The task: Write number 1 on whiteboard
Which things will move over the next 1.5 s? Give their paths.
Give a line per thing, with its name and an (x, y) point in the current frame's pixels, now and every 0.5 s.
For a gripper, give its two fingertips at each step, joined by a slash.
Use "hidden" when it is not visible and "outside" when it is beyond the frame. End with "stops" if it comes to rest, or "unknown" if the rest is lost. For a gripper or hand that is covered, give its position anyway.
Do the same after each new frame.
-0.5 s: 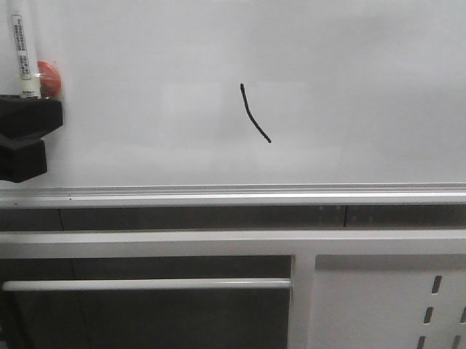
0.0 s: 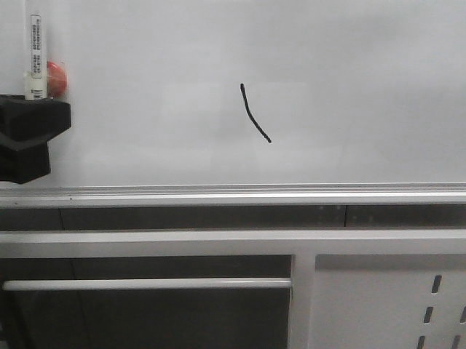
robot's left gripper: (45, 111)/(66, 113) (44, 112)/(75, 116) (20, 129)/(57, 133) (4, 101)/(40, 105)

